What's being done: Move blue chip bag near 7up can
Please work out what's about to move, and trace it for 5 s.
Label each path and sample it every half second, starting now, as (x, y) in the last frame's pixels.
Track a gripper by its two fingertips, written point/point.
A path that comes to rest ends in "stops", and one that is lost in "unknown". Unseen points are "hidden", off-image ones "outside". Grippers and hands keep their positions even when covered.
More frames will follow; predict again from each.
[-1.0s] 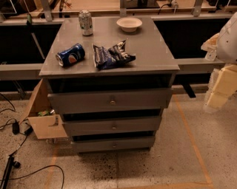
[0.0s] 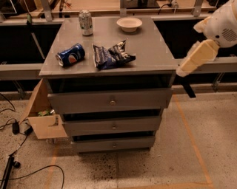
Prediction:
blue chip bag: (112, 56) (112, 56) (112, 56) (112, 56) (112, 56) (111, 57) (108, 58) (105, 58) (113, 45) (121, 30) (118, 23)
robot gripper with yellow fingers: (179, 73)/(195, 28) (153, 47)/(178, 18) (139, 41)/(164, 19) (128, 51)/(153, 30) (120, 58)/(144, 37) (115, 61)/(136, 42) (113, 56)/(126, 44) (111, 52)/(116, 46) (120, 37)/(122, 33) (126, 22)/(123, 18) (124, 15)/(124, 12)

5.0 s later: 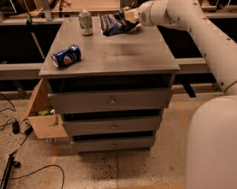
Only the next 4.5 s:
blue chip bag: (118, 23) (111, 24) (104, 26) (99, 32) (95, 35) (92, 36) (92, 37) (94, 41) stops
robot gripper with yellow fingers: (124, 15)/(124, 12) (117, 17)/(117, 13) (110, 19)/(110, 15) (104, 25)/(105, 21) (99, 27)/(100, 23) (96, 28)/(97, 25) (96, 29)/(97, 25) (97, 29)/(111, 22) (108, 23)/(128, 14) (130, 18)/(150, 10)

